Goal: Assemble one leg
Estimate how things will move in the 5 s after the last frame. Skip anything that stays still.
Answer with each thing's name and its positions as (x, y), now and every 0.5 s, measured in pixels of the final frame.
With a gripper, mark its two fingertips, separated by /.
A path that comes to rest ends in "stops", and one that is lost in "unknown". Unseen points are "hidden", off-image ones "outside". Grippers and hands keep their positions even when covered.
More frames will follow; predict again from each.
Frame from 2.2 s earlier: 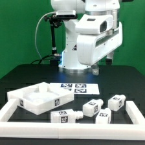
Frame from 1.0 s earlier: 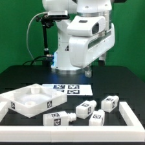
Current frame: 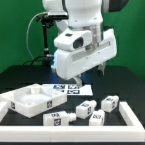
white table leg with tags: (110, 104) (110, 104) (110, 104) (110, 104) (110, 104) (110, 104) (110, 104) (110, 104) (109, 104) (110, 100) (110, 95)
gripper: (83, 85)/(99, 77) (90, 88)/(110, 83) (90, 89)/(110, 84) (91, 99)/(113, 96) (91, 97)/(112, 96) (97, 97)/(117, 99) (98, 98)/(117, 101) (98, 101)/(116, 104) (96, 103)/(115, 107) (101, 104)/(110, 106) (103, 99)/(111, 100)

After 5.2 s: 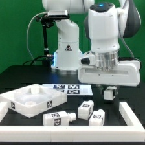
white table leg with tags: (86, 110) (86, 110) (86, 110) (86, 110) (86, 110) (86, 110) (86, 110) (86, 109) (86, 102) (88, 91) (93, 88)
gripper: (106, 94)/(114, 95) (106, 93)/(114, 94) (109, 94)/(117, 95) (96, 90)/(114, 90) (89, 93)/(108, 92) (74, 100)/(95, 101) (74, 103)/(94, 104) (78, 106)/(92, 107) (84, 99)/(92, 100) (86, 88)/(94, 89) (91, 83)/(98, 84)

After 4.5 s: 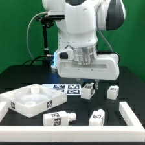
white table leg with tags: (88, 91) (93, 88) (97, 88) (99, 89) (99, 89) (99, 89) (99, 89) (99, 89) hidden hidden hidden
gripper: (86, 88)/(94, 89) (91, 83)/(98, 84) (97, 86)/(104, 87) (90, 85)/(106, 87) (88, 84)/(107, 85) (88, 85)/(108, 85) (91, 87)/(113, 86) (85, 96)/(110, 96) (86, 113)/(111, 114) (86, 121)/(111, 123) (93, 121)/(104, 122)

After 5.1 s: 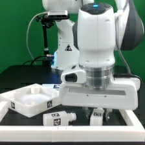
white table leg with tags: (97, 118) (91, 95) (86, 92) (79, 86) (80, 86) (83, 89) stops
gripper: (92, 118)/(102, 118) (87, 96)/(96, 96) (86, 95)/(95, 96) (74, 86)/(81, 86) (76, 86)/(83, 87) (80, 90)/(88, 90) (76, 89)/(91, 90) (69, 79)/(87, 78) (69, 79)/(87, 79) (67, 76)/(87, 77) (66, 78)/(86, 79)

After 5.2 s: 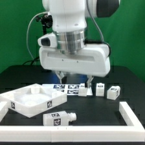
white table leg with tags: (59, 119) (59, 119) (59, 119) (57, 119) (56, 119) (60, 116) (70, 91) (74, 83) (77, 81) (75, 78) (70, 75)
gripper: (65, 85)/(86, 88) (63, 92)/(82, 96) (57, 101)/(76, 107) (53, 113)/(72, 120) (57, 114)/(68, 118) (63, 111)/(71, 114) (71, 88)/(79, 90) (74, 80)/(82, 81) (79, 79)/(87, 80) (79, 75)/(87, 75) (70, 73)/(78, 73)

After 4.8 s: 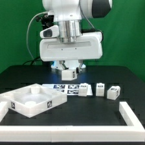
white table leg with tags: (69, 75) (71, 75) (76, 87) (72, 87) (70, 87) (70, 89) (70, 91) (68, 93) stops
gripper: (69, 73)/(77, 73) (70, 74)/(78, 74) (74, 85)/(82, 85) (72, 84)/(80, 84) (65, 84)/(73, 83) (67, 86)/(75, 84) (64, 89)/(71, 87) (62, 91)/(69, 90) (57, 91)/(72, 89) (55, 81)/(72, 78) (41, 82)/(58, 78)

